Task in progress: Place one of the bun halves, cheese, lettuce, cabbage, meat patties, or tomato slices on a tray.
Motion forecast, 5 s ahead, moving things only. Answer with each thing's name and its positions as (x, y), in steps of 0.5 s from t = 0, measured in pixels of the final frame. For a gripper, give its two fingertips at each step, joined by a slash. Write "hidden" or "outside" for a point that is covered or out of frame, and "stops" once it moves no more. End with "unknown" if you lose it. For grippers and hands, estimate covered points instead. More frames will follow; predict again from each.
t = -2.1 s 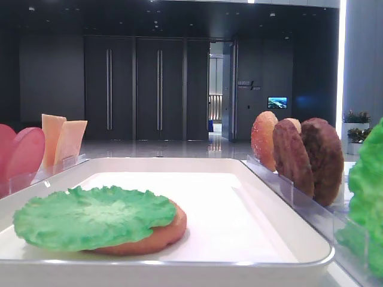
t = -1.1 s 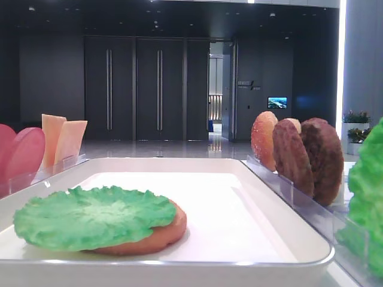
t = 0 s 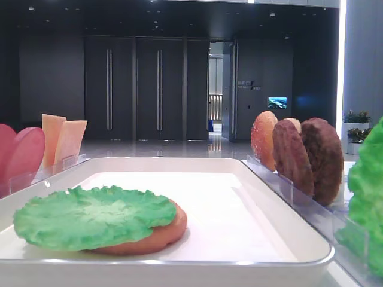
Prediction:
robot's left gripper: outside outside outside outside outside/(10, 39) (13, 78)/(56, 82) (15, 93)/(58, 98) (17, 116)/(59, 121) (17, 134)/(59, 140) (14, 146)/(54, 153) (19, 146)/(44, 152)

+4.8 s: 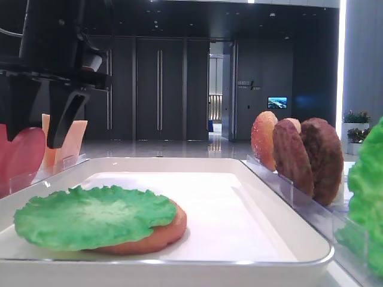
red tomato slice: (23, 163) (26, 164) (28, 161) (39, 138) (55, 99) (39, 52) (59, 27) (86, 69) (113, 118) (124, 137) (133, 154)
robot's left gripper: (15, 145)/(49, 152) (28, 148)/(35, 150) (31, 149)/(37, 150) (42, 121)/(48, 121) (46, 78)/(53, 77) (28, 10)/(35, 8) outside (67, 47)/(73, 40) (96, 93)/(102, 86) (115, 115)/(120, 109) (115, 130)/(120, 124)

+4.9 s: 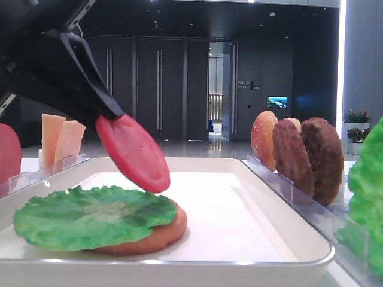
red tomato slice: (133, 152) (131, 165) (129, 170) (124, 173) (115, 182) (108, 197) (107, 203) stops
robot's left gripper: (115, 130)/(120, 124) (113, 145)/(119, 139) (112, 147)/(117, 141) (104, 154)/(115, 144) (79, 176)/(119, 139) (53, 168)/(99, 136) outside/(29, 83) outside outside outside outside

